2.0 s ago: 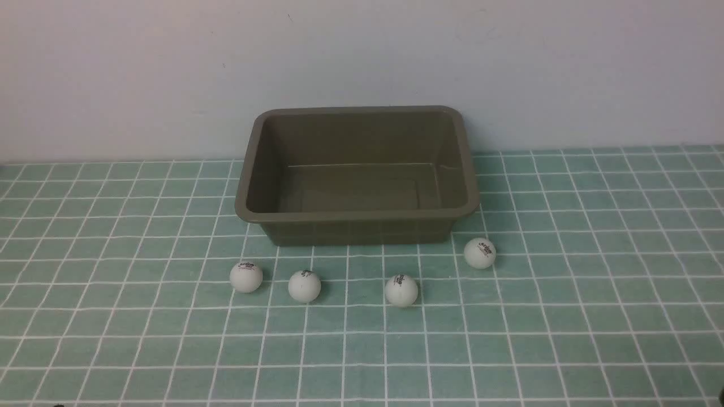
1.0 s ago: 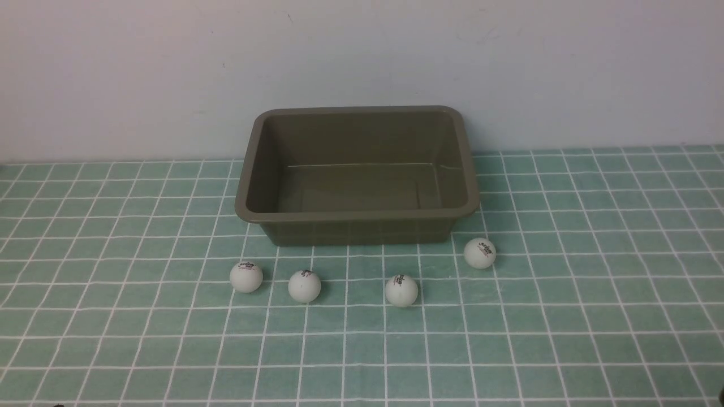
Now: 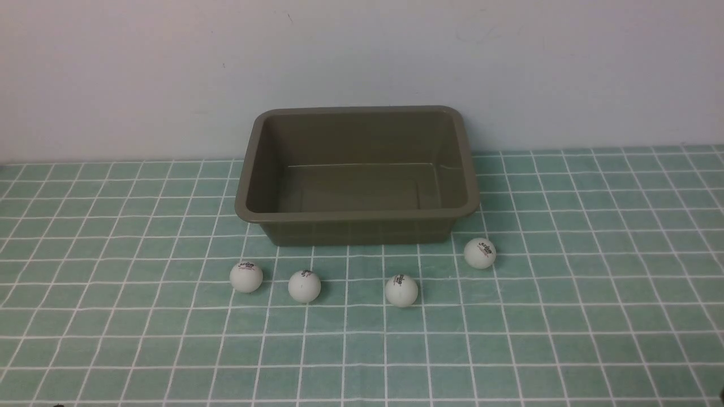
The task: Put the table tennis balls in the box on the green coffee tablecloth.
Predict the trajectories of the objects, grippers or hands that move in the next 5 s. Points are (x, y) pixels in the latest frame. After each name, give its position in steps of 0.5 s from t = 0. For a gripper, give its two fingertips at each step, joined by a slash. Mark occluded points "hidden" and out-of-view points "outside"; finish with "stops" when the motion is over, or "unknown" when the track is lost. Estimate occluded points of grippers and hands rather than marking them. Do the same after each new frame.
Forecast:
robot's left gripper: outside outside outside outside outside outside outside outside outside outside (6, 386)/(64, 378)

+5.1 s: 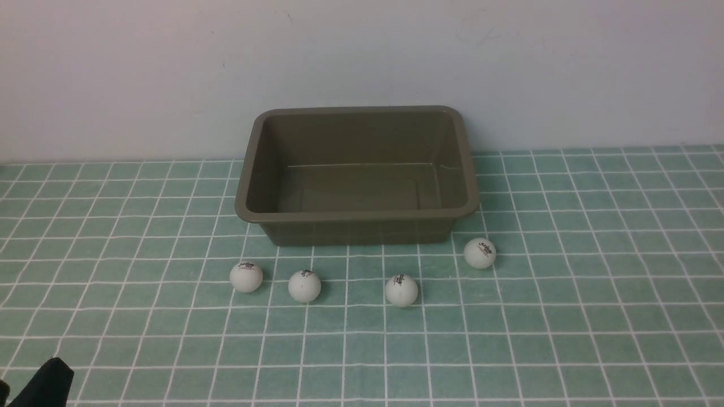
robot's left gripper: (7, 382)/(62, 372) (14, 380)/(62, 366) (19, 379)/(63, 364) (10, 359)/(63, 354) (13, 330)/(81, 347) outside/(51, 300) outside/(50, 296) outside/(49, 292) outside/(53, 302) stops
robot's right gripper: outside outside outside outside outside (656, 326)/(696, 299) (591, 219)/(623, 199) (532, 232)/(557, 217) (484, 232)/(508, 215) (467, 254)/(488, 240) (476, 243)/(494, 231)

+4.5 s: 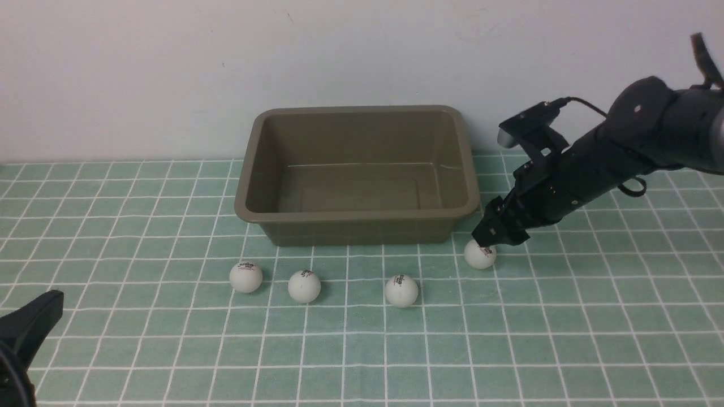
white table tennis ball: (480, 253) hidden hidden hidden hidden (431, 191) (427, 182) (425, 168) (427, 170) (428, 178) (426, 192)
robot's left gripper: outside/(54, 302) outside/(55, 306) outside/(56, 307) outside/(57, 309) outside/(60, 316) outside/(54, 304) outside/(52, 300) outside/(52, 299) outside/(54, 304) outside/(58, 311) outside/(59, 315)
robot's right gripper: (467, 254)/(488, 240) (476, 243)/(494, 231) (480, 143)/(500, 134) (420, 181)/(437, 171) (436, 126)/(465, 104) (534, 30)/(575, 1) (559, 87)/(601, 66) (467, 222)/(502, 200) (408, 265)/(446, 246) (398, 280)/(436, 266) (396, 283)/(433, 270)

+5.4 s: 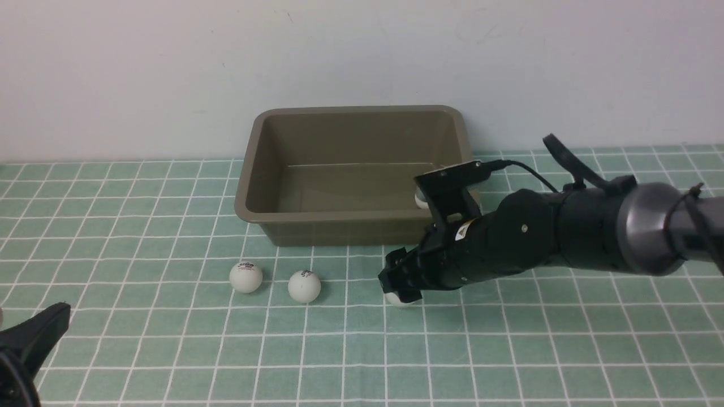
white table tennis ball: (402, 291) hidden hidden (408, 231) (416, 179) (414, 163) (404, 217) (386, 218) (366, 218) (356, 218) (350, 218)
robot's left gripper: outside/(59, 315) outside/(59, 315) outside/(59, 315) outside/(59, 315) outside/(60, 315) outside/(64, 313) outside/(67, 313) (6, 290)/(76, 313) (157, 272)/(201, 296) (183, 262)/(221, 267) (203, 242)/(242, 251)
robot's right gripper: (388, 278)/(424, 265) (390, 297)/(425, 284) (396, 292)/(419, 282) (402, 281)/(425, 266) (436, 173)/(461, 162) (401, 176)/(422, 165) (404, 154)/(434, 134) outside outside stops

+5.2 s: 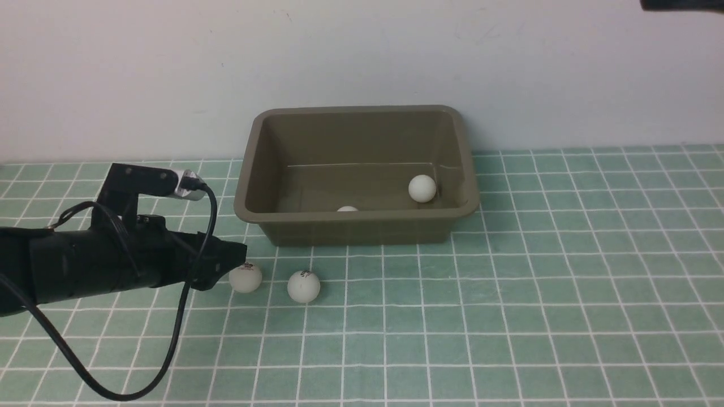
white table tennis ball: (347, 218) (336, 219) (321, 220) (320, 220) (324, 220) stops
white table tennis ball: (246, 277) (246, 277) (246, 277) (246, 277) (246, 277) (246, 277) (246, 277) (246, 277) (244, 277) (243, 269) (253, 227)
robot's left gripper: (205, 249)/(244, 258) (219, 268)/(255, 277) (218, 200)/(257, 213) (164, 262)/(211, 283) (163, 238)/(209, 253) (204, 231)/(242, 246) (217, 246)/(252, 262) (228, 260)/(260, 279) (235, 265)/(255, 278) (236, 263)/(254, 275) (249, 203)/(267, 216)

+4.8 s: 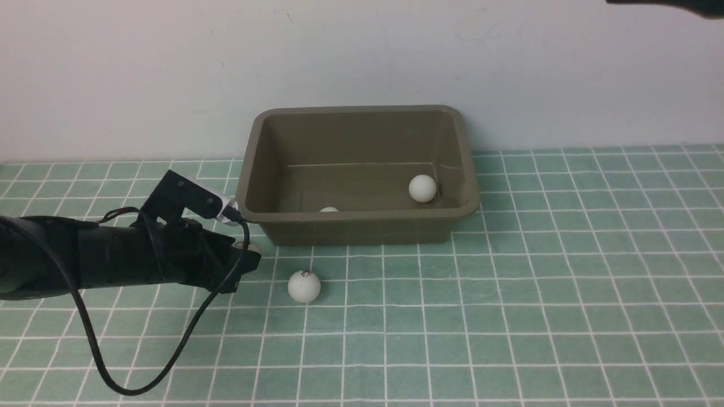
white table tennis ball: (246, 258) (264, 181) (281, 169) (300, 211) hidden (311, 223) (311, 223) (311, 223) hidden hidden hidden
white table tennis ball: (304, 286) (304, 286) (304, 286) (304, 286) (304, 286) (304, 286) (304, 286) hidden hidden hidden (317, 220)
robot's left gripper: (240, 222)/(259, 233) (257, 159)/(275, 175) (280, 152)/(300, 167) (267, 114)/(292, 137) (232, 110)/(258, 126) (253, 221)/(277, 240) (293, 253)/(322, 271) (293, 266)/(325, 278) (289, 278)/(326, 290) (295, 278)/(315, 284) (306, 281)/(327, 289)

